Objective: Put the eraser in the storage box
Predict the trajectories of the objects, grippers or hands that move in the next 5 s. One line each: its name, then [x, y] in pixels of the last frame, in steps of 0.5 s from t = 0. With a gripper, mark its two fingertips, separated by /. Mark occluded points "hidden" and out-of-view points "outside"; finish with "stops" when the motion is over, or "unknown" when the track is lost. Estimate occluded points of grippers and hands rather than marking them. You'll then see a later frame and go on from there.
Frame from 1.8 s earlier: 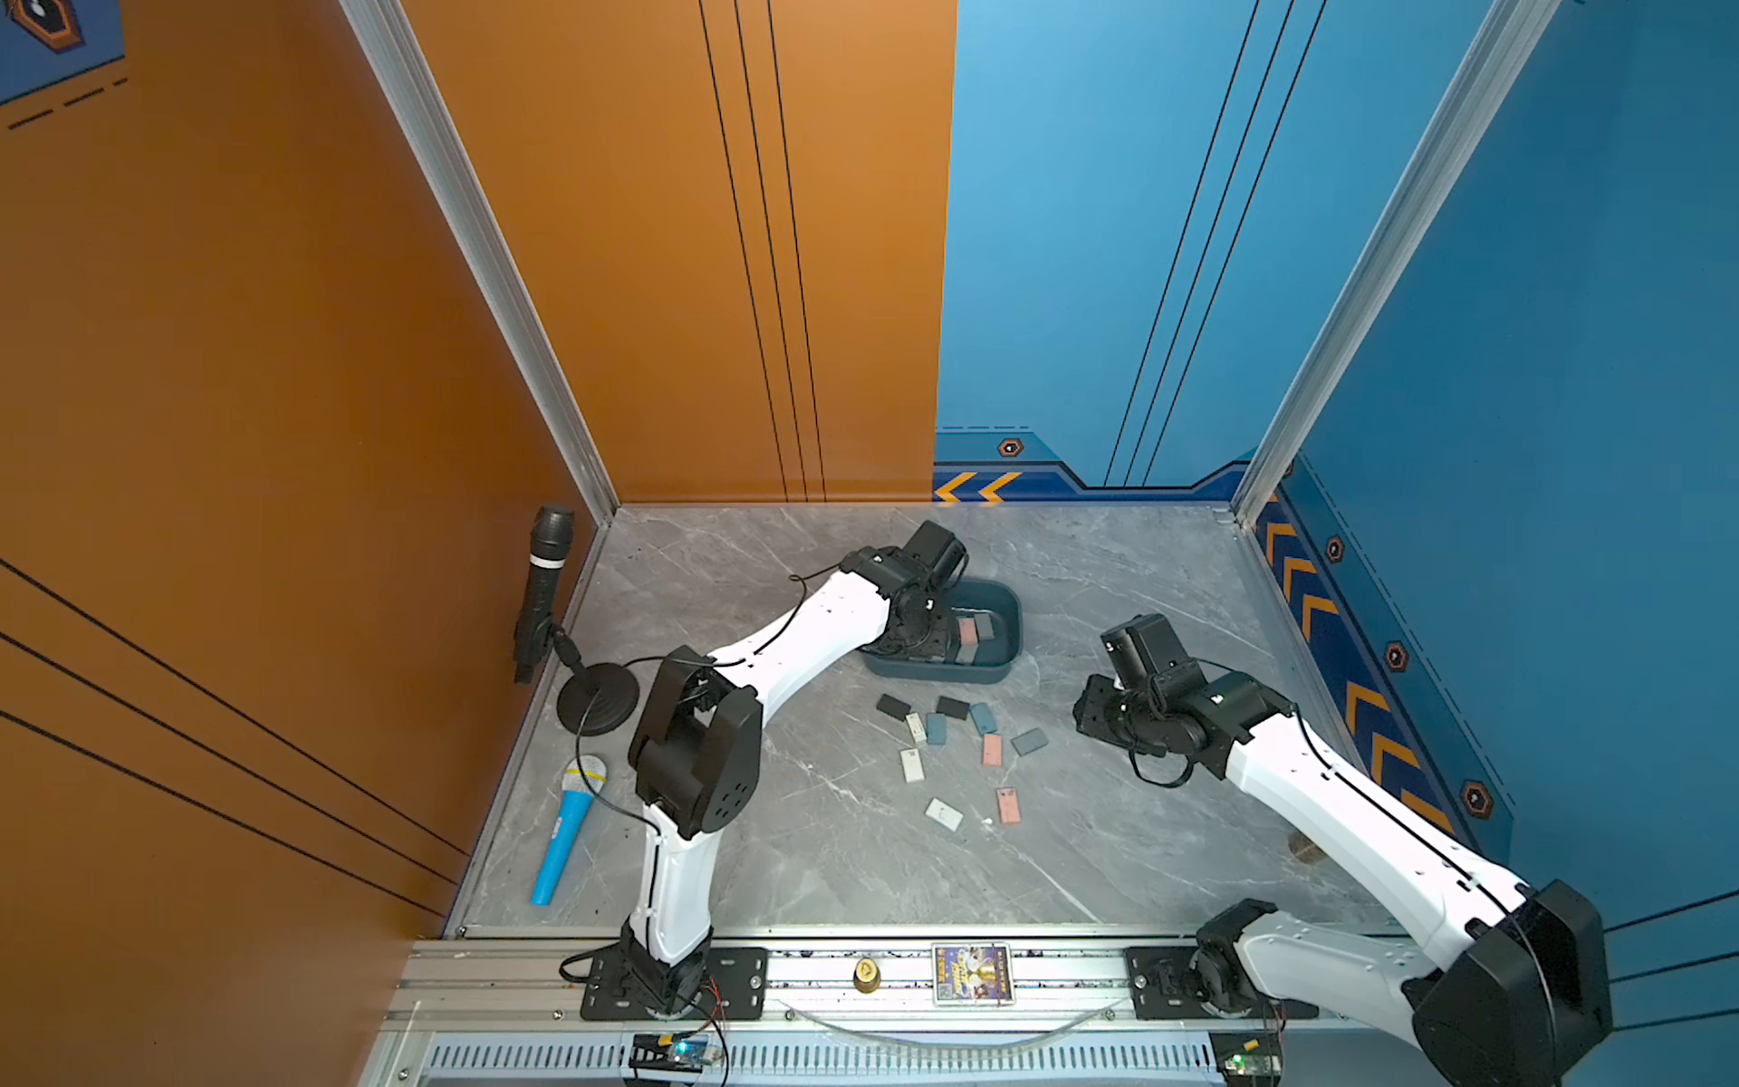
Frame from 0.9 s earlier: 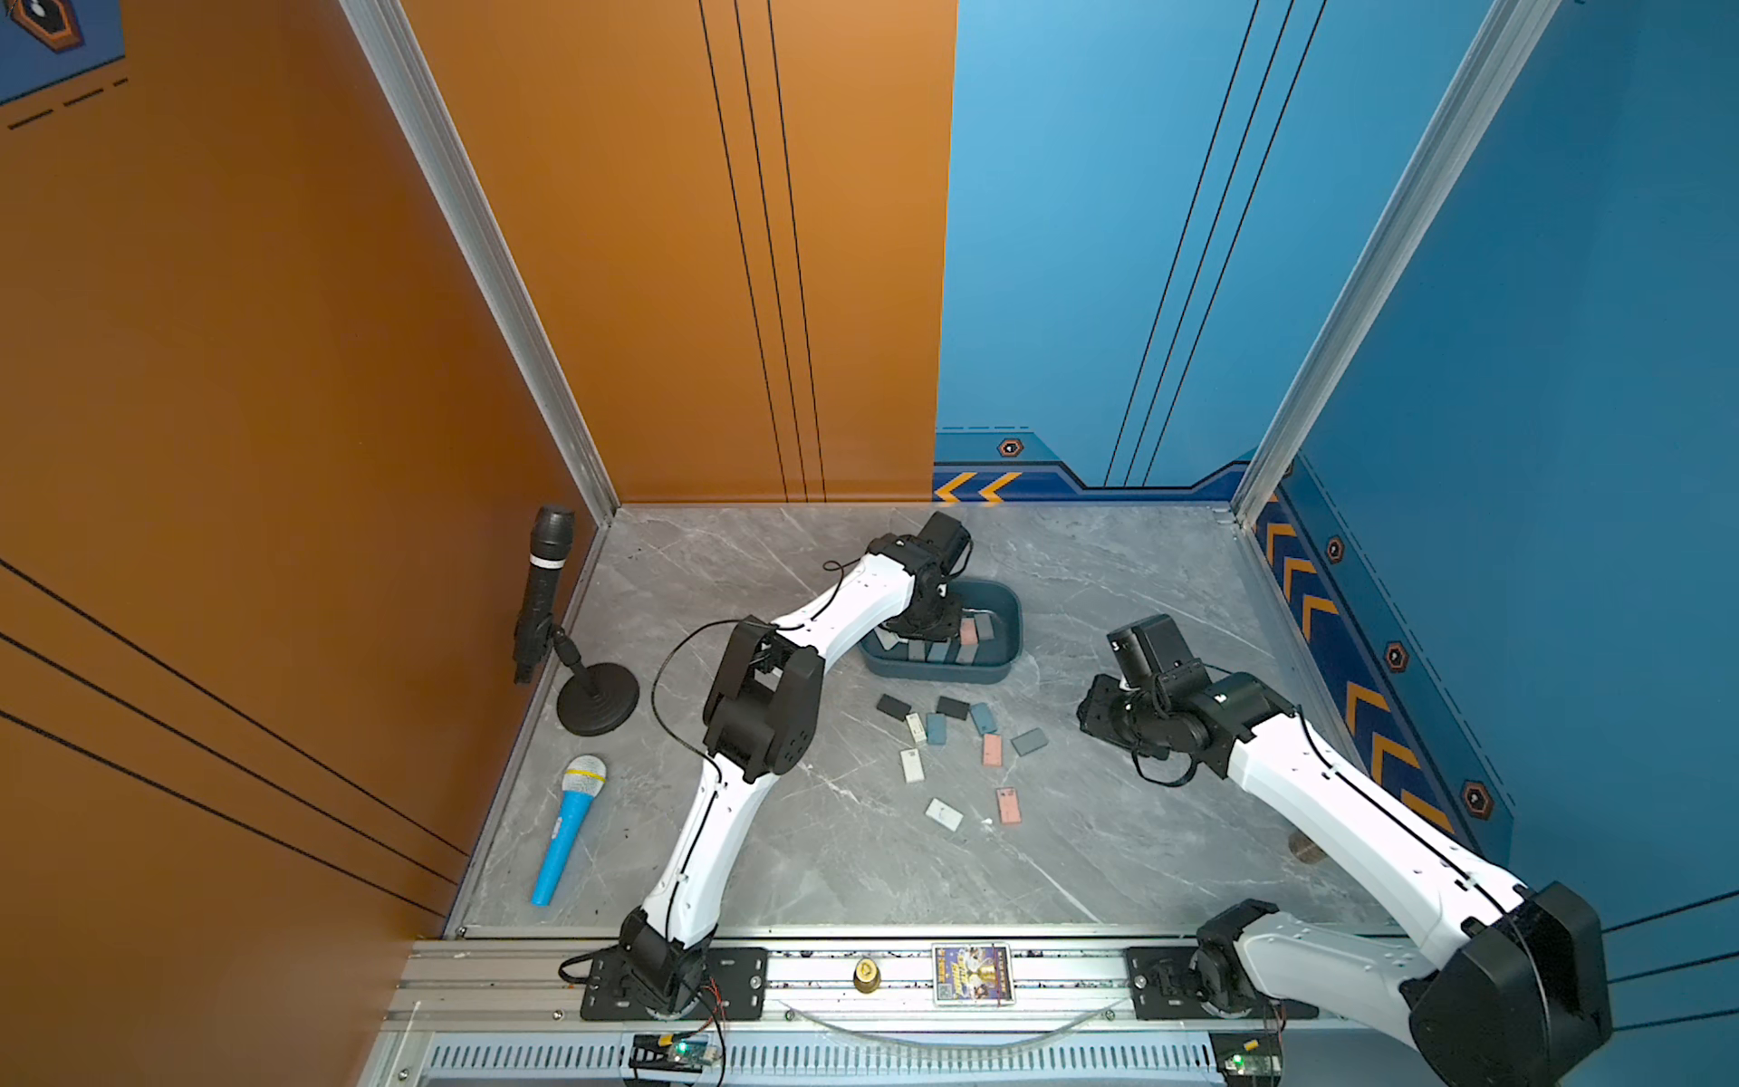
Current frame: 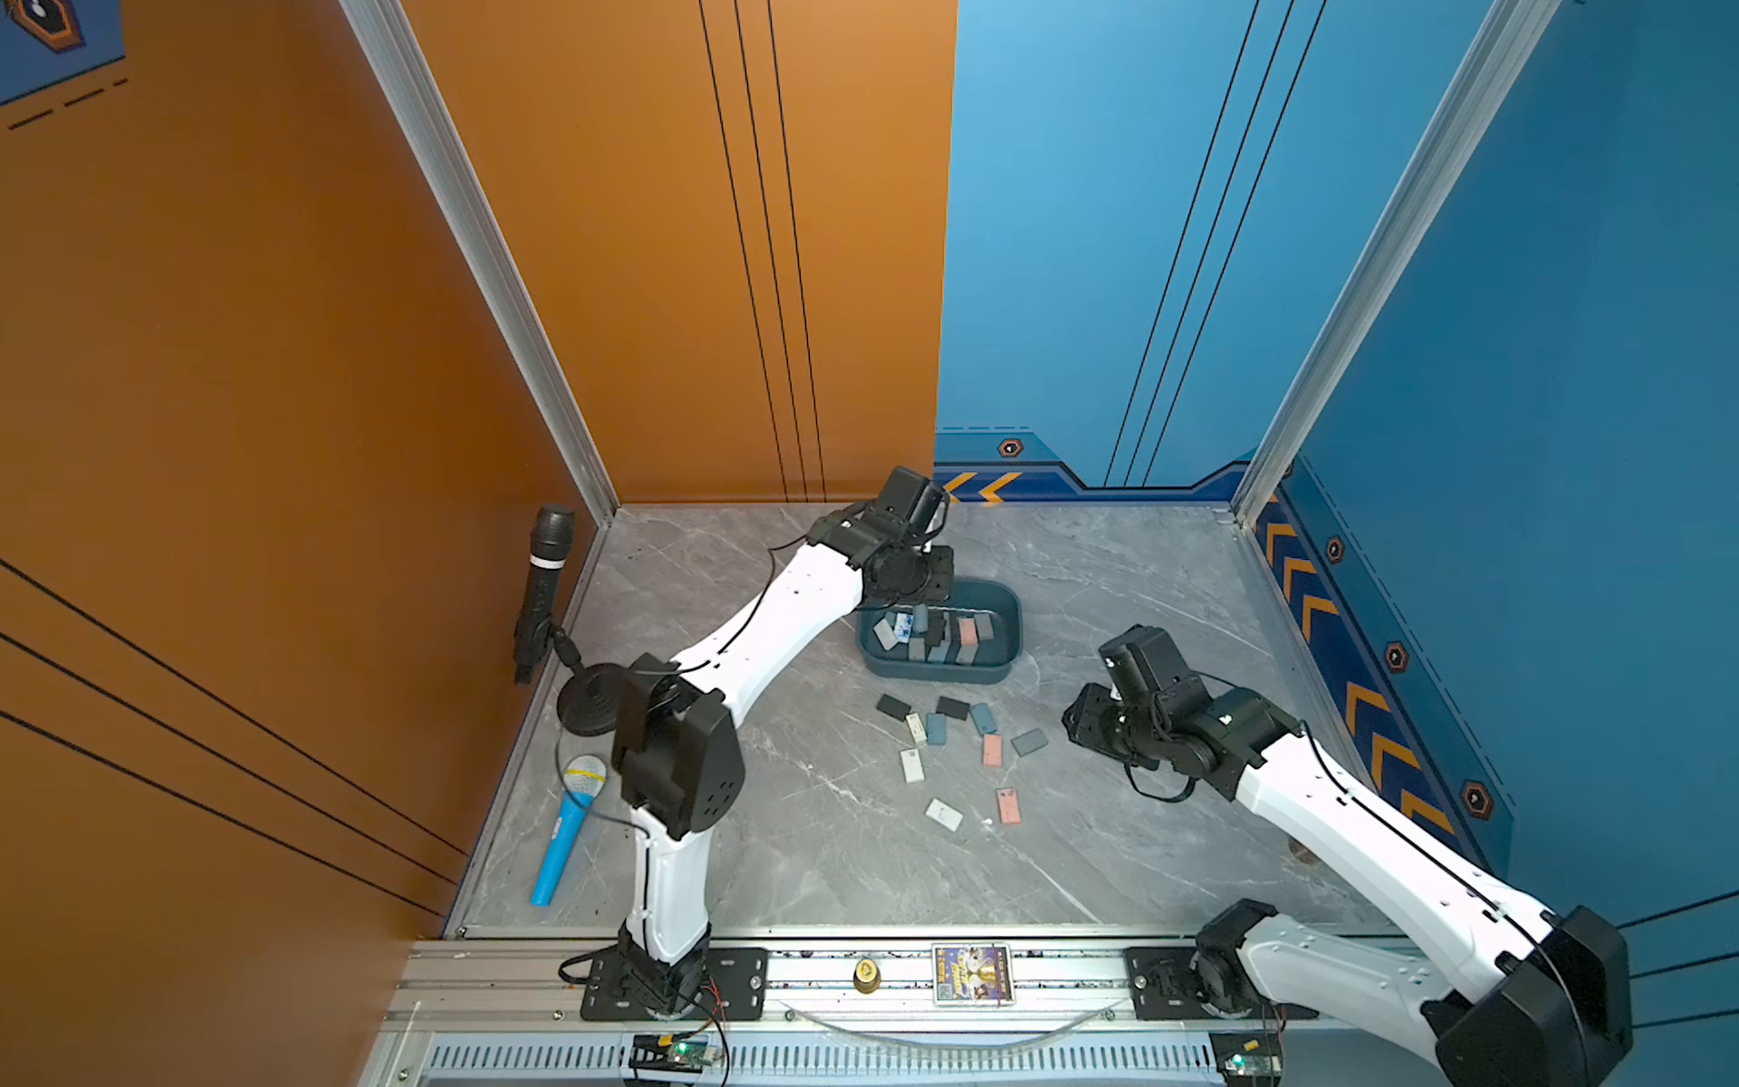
pink eraser: [1008, 807] [1008, 807] [1008, 807] hidden hidden hidden hidden hidden [983, 630] stops
robot's left gripper: [927, 584]/[950, 585] [902, 642]/[927, 644] [850, 684]/[875, 684] [836, 699]/[862, 699] [836, 700]/[862, 699] [836, 703]/[863, 702] [836, 711]/[863, 710] [839, 721]/[864, 720] stops
robot's right gripper: [1064, 718]/[1090, 729] [1018, 760]/[1048, 766] [997, 788]/[1036, 792] [994, 802]/[1034, 804] [999, 805]/[1020, 806] [1003, 792]/[1018, 793] [1018, 676]/[1032, 679] [997, 628]/[1012, 629] [977, 619]/[989, 620] stops

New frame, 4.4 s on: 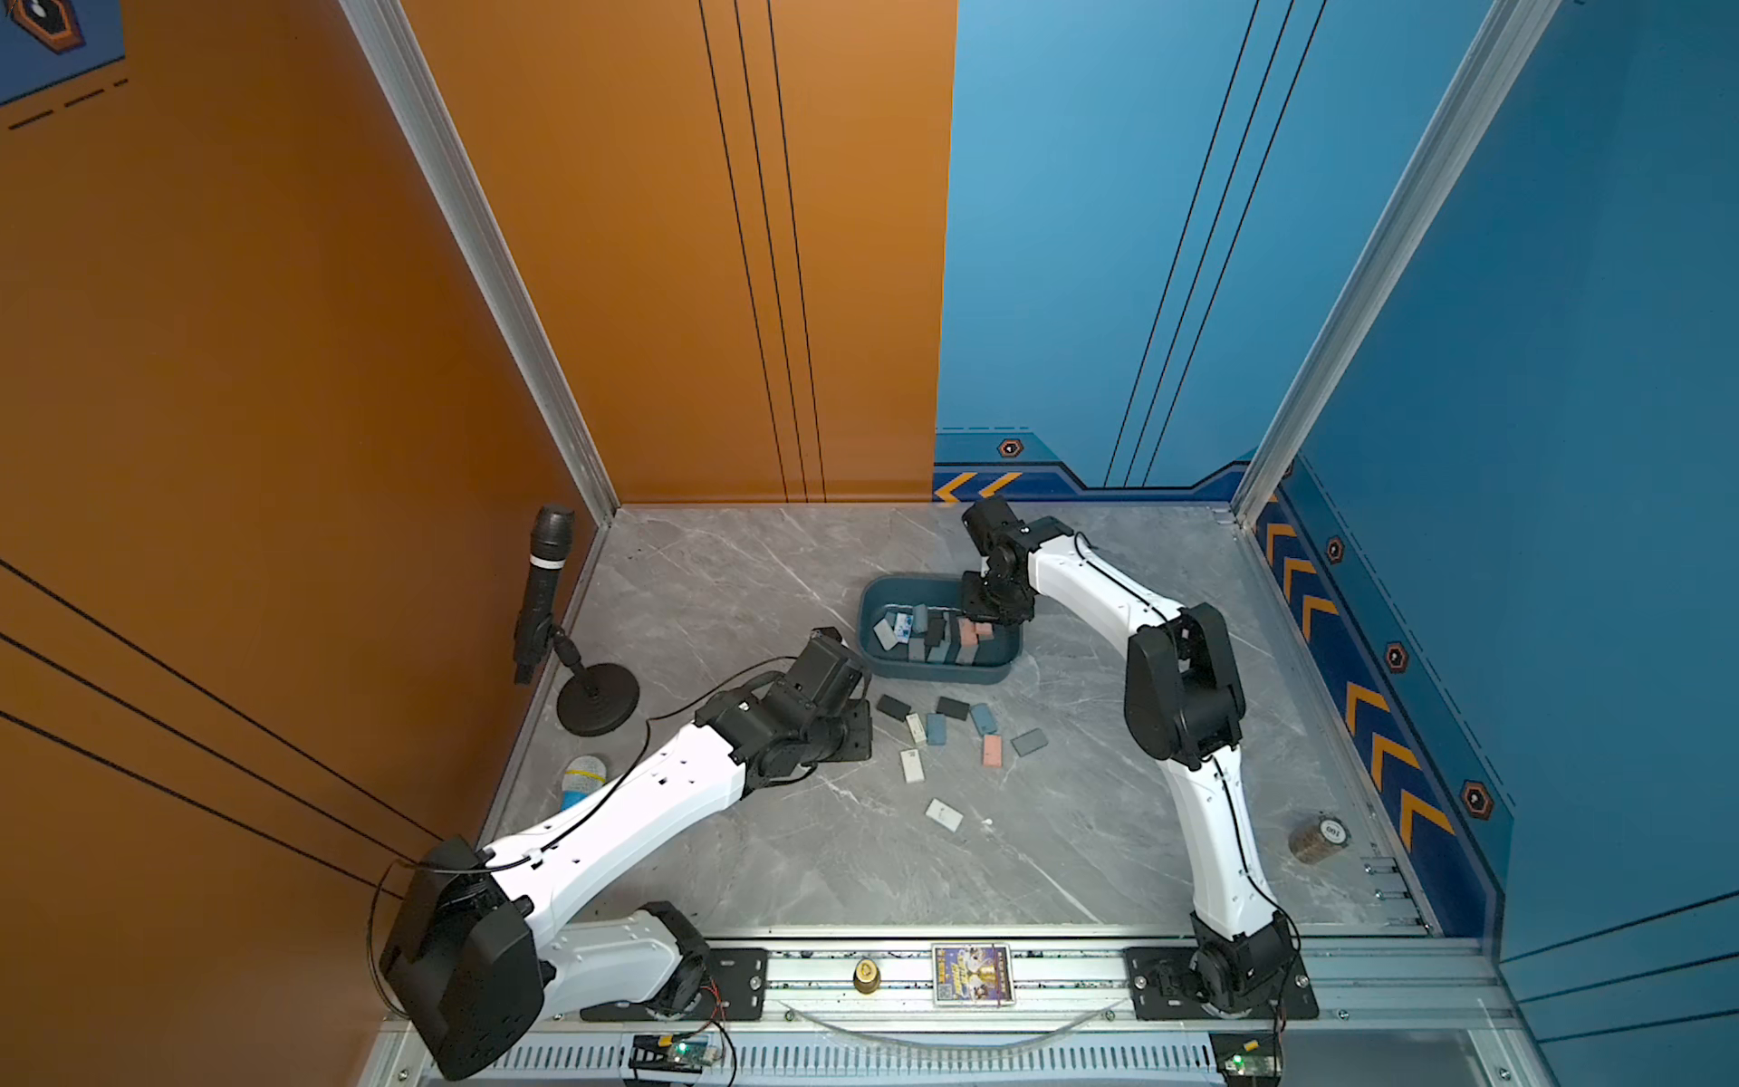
robot's left gripper: [843, 730]/[869, 729] [843, 730]/[869, 729] [843, 737]/[875, 736] [878, 745]/[920, 747] [894, 759]/[939, 767] [887, 772]/[932, 780] [889, 773]/[932, 780] [873, 772]/[912, 778] [879, 769]/[909, 774] [894, 768]/[909, 770] [896, 751]/[909, 752]
robot's right gripper: [975, 616]/[989, 618] [973, 622]/[995, 624] [971, 588]/[998, 591] [1032, 629]/[1064, 634] [1082, 699]/[1114, 710] [1090, 706]/[1123, 719] stops

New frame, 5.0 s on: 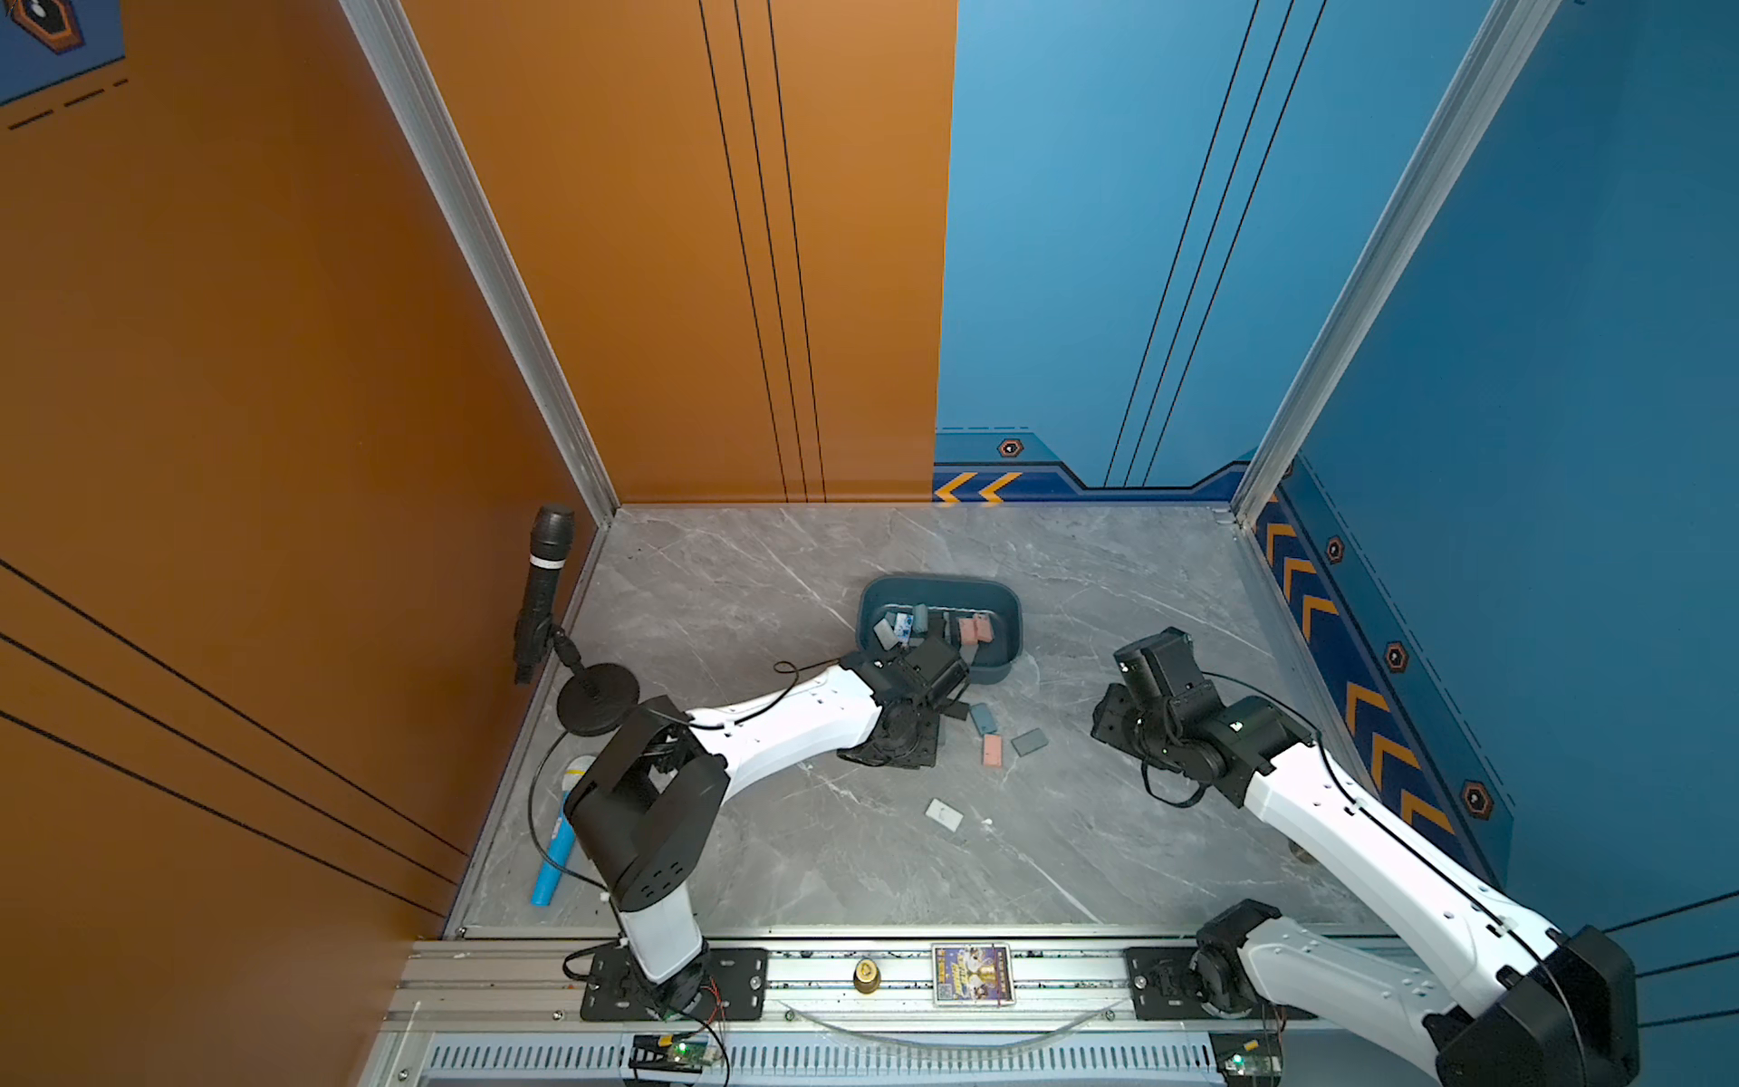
robot's left gripper: [896, 751]/[909, 752] [894, 665]/[906, 665] [889, 632]/[900, 633] [883, 620]/[895, 620] [878, 624]/[902, 625] [877, 605]/[905, 606] [880, 607]/[915, 609] [869, 614]/[905, 615] [866, 621]/[903, 622] stops
robot's right gripper: [1096, 713]/[1129, 727] [1090, 714]/[1122, 729] [1082, 718]/[1114, 733] [1076, 724]/[1107, 739] [1069, 726]/[1101, 741] [1044, 738]/[1087, 755] [1017, 733]/[1064, 750] [1014, 730]/[1063, 749] [1013, 736]/[1062, 754] [1022, 746]/[1069, 763] [1037, 750]/[1071, 763]

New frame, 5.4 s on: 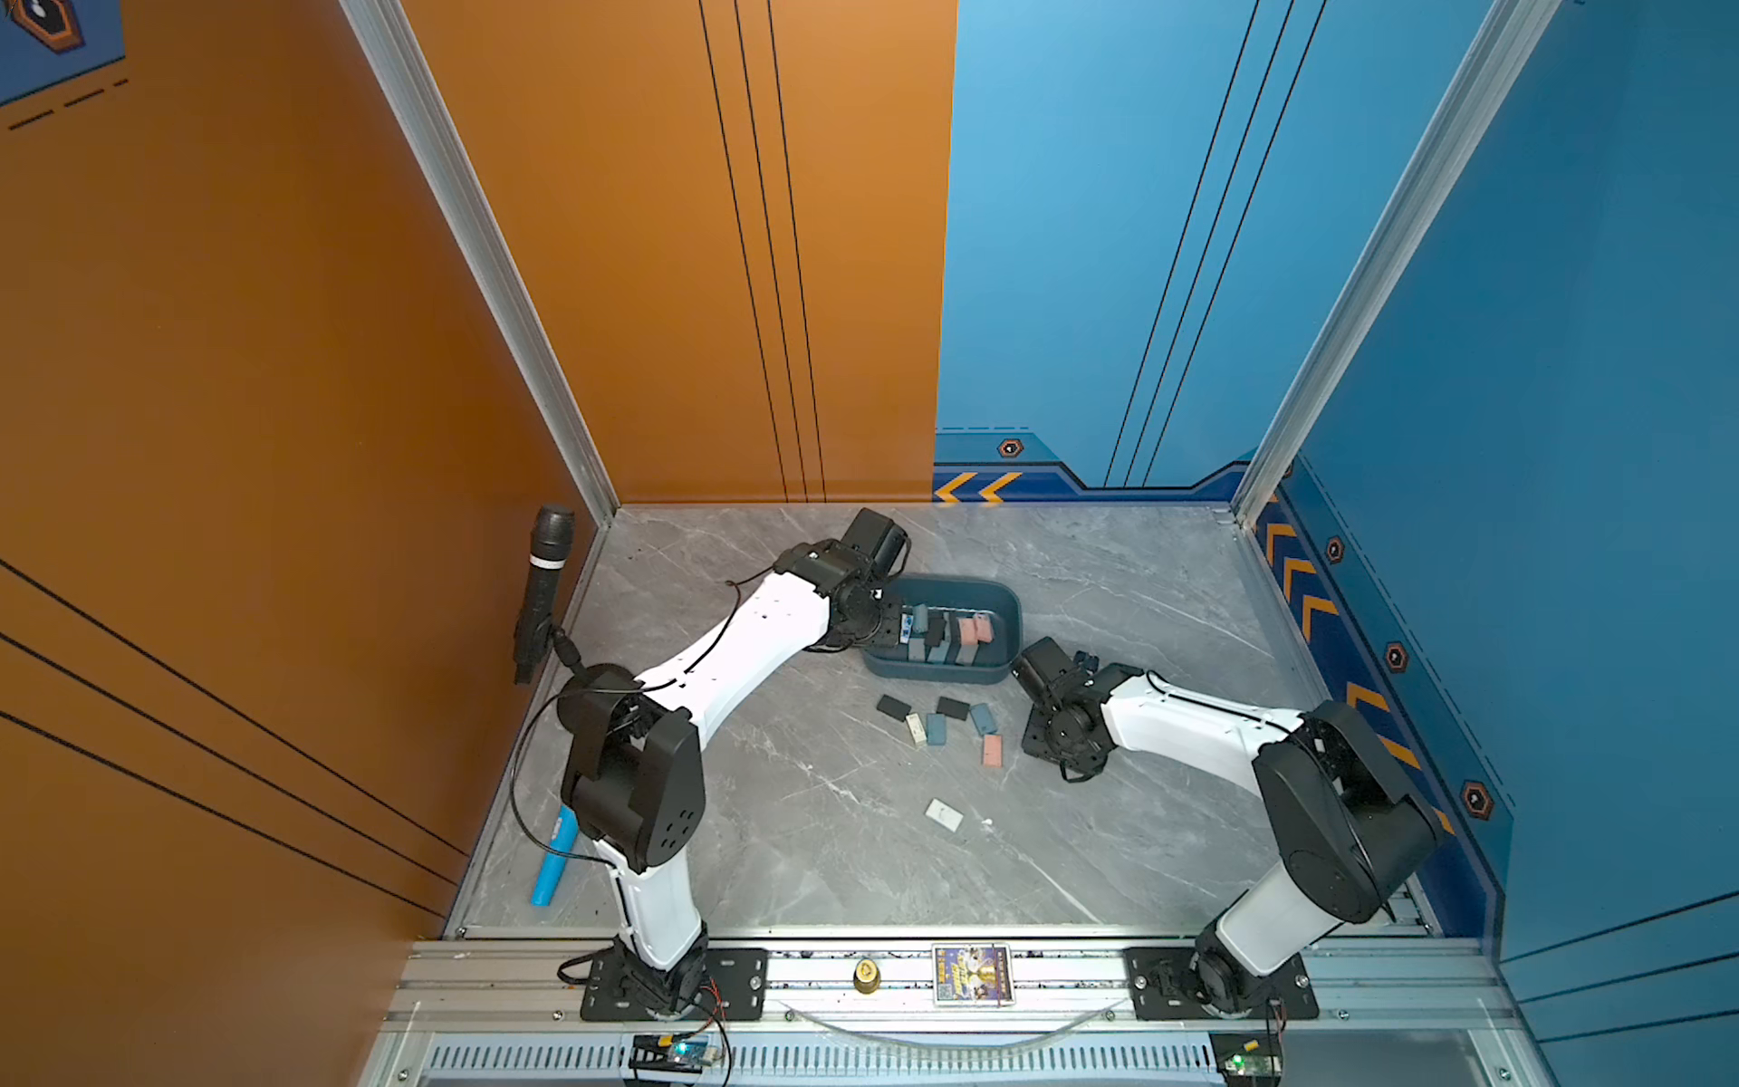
robot's left gripper: [860, 633]/[891, 634] [857, 637]/[889, 638] [854, 640]/[885, 640] [841, 648]/[873, 648] [823, 668]/[856, 667] [810, 681]/[842, 679] [807, 680]/[842, 677] [841, 697]/[881, 699] [896, 749]/[935, 763] [923, 808]/[965, 833] [924, 812]/[968, 841]
robot's right gripper: [1039, 744]/[1070, 755] [1042, 745]/[1059, 751] [1037, 730]/[1053, 735] [1004, 653]/[1020, 657] [967, 627]/[982, 629] [959, 626]/[974, 628] [954, 624]/[980, 627] [969, 590]/[1000, 595] [1018, 631]/[1052, 637] [1061, 674]/[1096, 685] [1075, 692]/[1110, 705]

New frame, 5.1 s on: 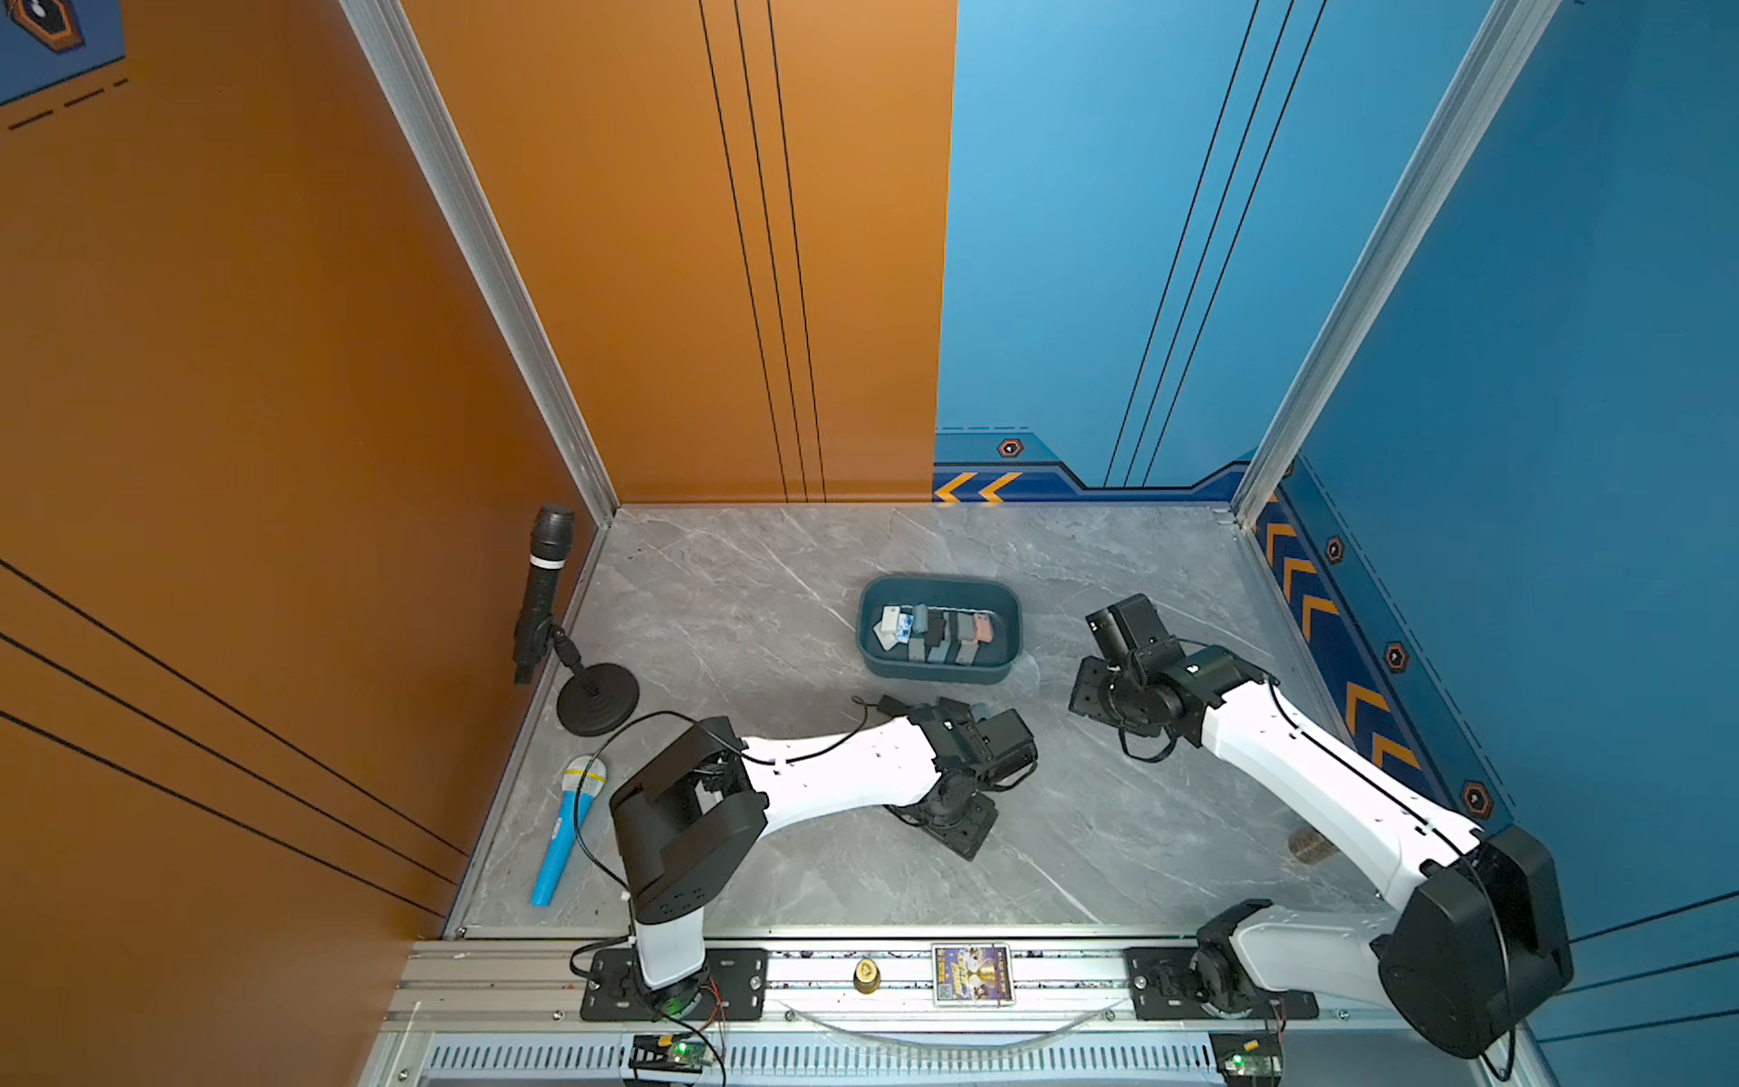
robot's left gripper: [923, 812]/[967, 842] [918, 812]/[962, 842] [922, 807]/[962, 833] [929, 812]/[959, 831] [932, 813]/[958, 830] [929, 807]/[956, 823] [931, 774]/[960, 787] [931, 645]/[961, 648] [922, 622]/[949, 623] [911, 616]/[940, 616] [907, 615]/[941, 615]
robot's right gripper: [1075, 692]/[1110, 705] [1075, 690]/[1110, 703] [1076, 689]/[1111, 702] [1076, 689]/[1111, 702] [1076, 689]/[1111, 702] [1076, 689]/[1112, 702] [1078, 688]/[1113, 701] [1087, 688]/[1122, 702] [1113, 690]/[1148, 707] [1117, 690]/[1152, 709] [1104, 696]/[1138, 714]

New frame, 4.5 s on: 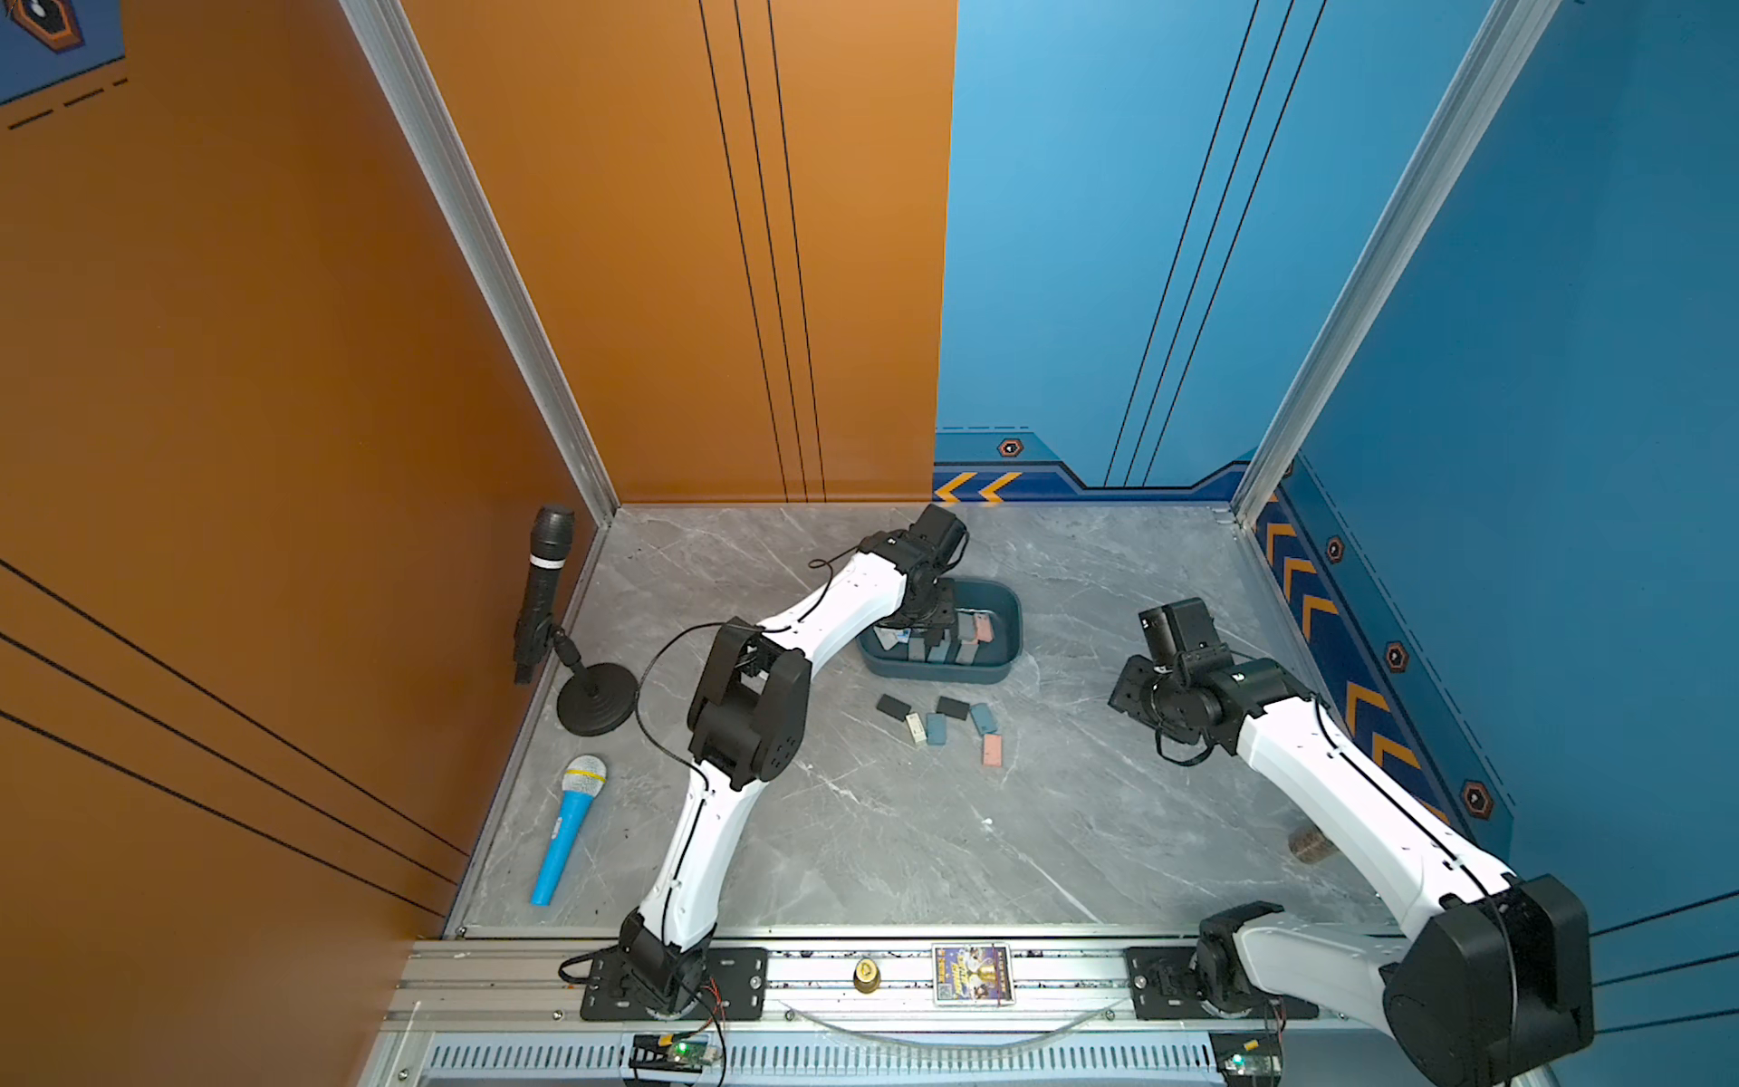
pink eraser: [992, 750] [992, 750] [992, 750] hidden hidden hidden hidden hidden hidden [989, 630] [992, 630]
robot's left gripper: [911, 616]/[940, 616] [907, 615]/[941, 615] [891, 580]/[929, 580] [857, 628]/[896, 628] [833, 661]/[872, 660] [822, 678]/[861, 676] [816, 681]/[855, 679] [810, 683]/[848, 680] [803, 704]/[841, 700] [802, 717]/[840, 711] [803, 719]/[840, 713]
robot's right gripper: [1117, 690]/[1152, 709] [1104, 696]/[1138, 714] [1026, 722]/[1063, 733] [976, 740]/[1017, 747] [975, 749]/[1014, 755] [977, 752]/[1013, 756] [988, 751]/[1003, 753] [992, 742]/[1006, 744] [995, 642]/[1009, 645] [985, 625]/[998, 626] [987, 615]/[1000, 616]

